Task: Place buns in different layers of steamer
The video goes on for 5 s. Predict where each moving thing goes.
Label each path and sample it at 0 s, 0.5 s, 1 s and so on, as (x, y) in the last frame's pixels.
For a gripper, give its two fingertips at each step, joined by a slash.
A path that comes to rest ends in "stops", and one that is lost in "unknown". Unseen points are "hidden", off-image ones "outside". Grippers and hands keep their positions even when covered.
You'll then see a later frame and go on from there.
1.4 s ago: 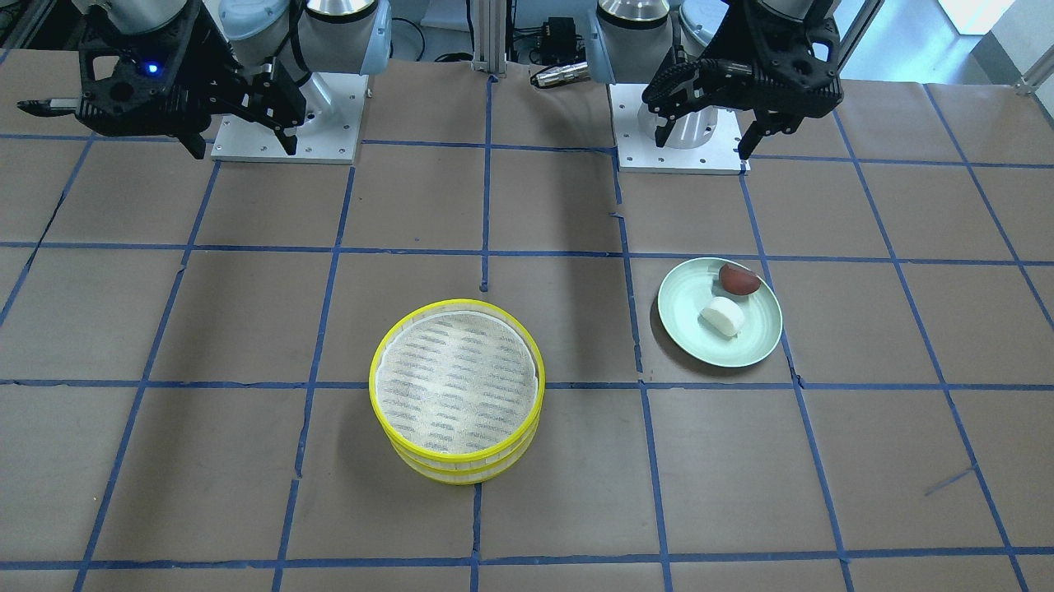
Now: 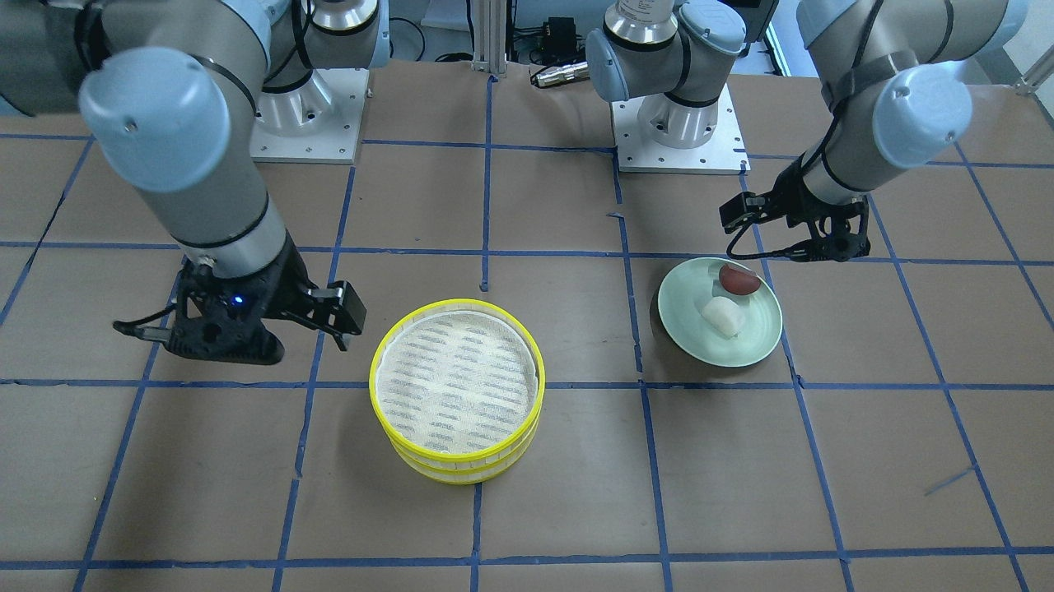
yellow-rimmed steamer layer: (456, 383) (455, 383) (454, 383) (444, 381) (422, 374) (394, 369) (298, 372) (263, 373) (272, 372) (310, 375) (350, 377)
white bun: (721, 317) hidden hidden hidden hidden (664, 373) (568, 395) (522, 403) (504, 403) (478, 401) (456, 400)
robot's left gripper: (784, 221)/(726, 227) (774, 288)/(722, 294) (765, 315)/(712, 319) (742, 313)/(696, 315) (726, 328)/(714, 329) (670, 362)/(662, 362) (578, 382)/(572, 382) (498, 400)/(491, 400) (535, 400)/(488, 401) (592, 397)/(528, 396) (711, 339)/(652, 339)
robot's right gripper: (337, 338)/(259, 332) (388, 372)/(318, 365) (392, 373)/(333, 365) (373, 376)/(363, 374) (374, 359)/(367, 358) (308, 359)/(301, 359) (184, 377)/(176, 378) (174, 376)/(167, 376) (179, 373)/(172, 373) (216, 371)/(209, 371) (335, 361)/(329, 360)

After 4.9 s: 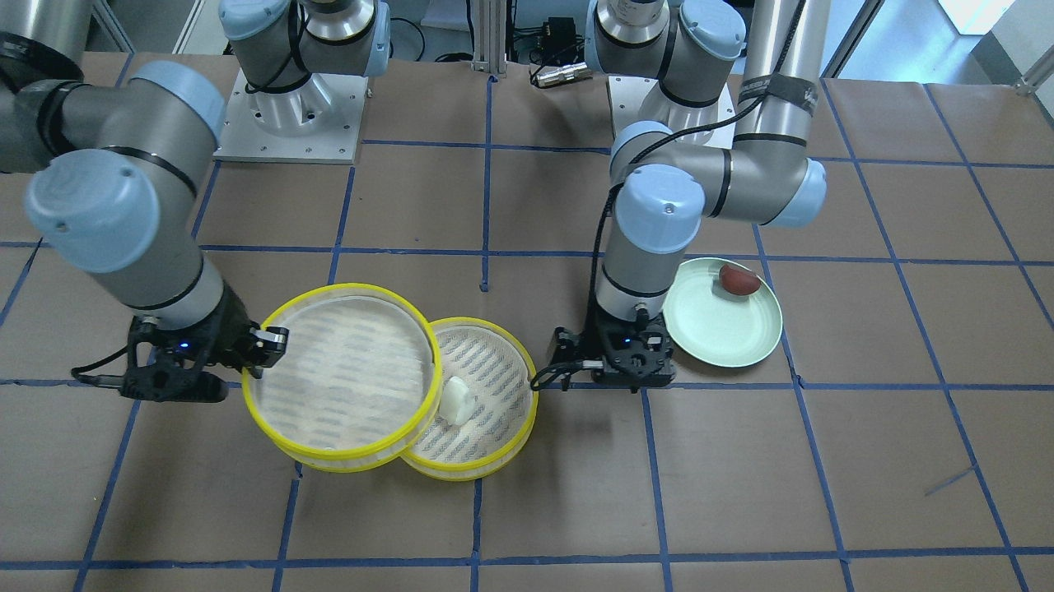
yellow-rimmed steamer layer: (343, 377) (391, 379) (439, 381) (455, 381) stops
reddish-brown bun: (739, 280) (739, 280) (739, 280) hidden hidden (719, 320) (604, 326) (502, 330) (425, 327) (425, 329) (435, 330)
robot's left gripper: (693, 351)/(633, 350) (754, 303)/(698, 303) (769, 289)/(718, 291) (752, 288)/(722, 289) (744, 306)/(739, 306) (732, 328)/(727, 328) (642, 333)/(637, 333) (504, 346)/(499, 347) (460, 355)/(441, 361) (557, 364)/(490, 370) (729, 311)/(660, 307)
robot's right gripper: (320, 362)/(313, 361) (368, 365)/(362, 364) (371, 367)/(365, 366) (376, 367)/(370, 366) (376, 362)/(370, 361) (384, 365)/(353, 359) (313, 342)/(239, 332) (267, 225)/(178, 224) (279, 200)/(191, 203) stops

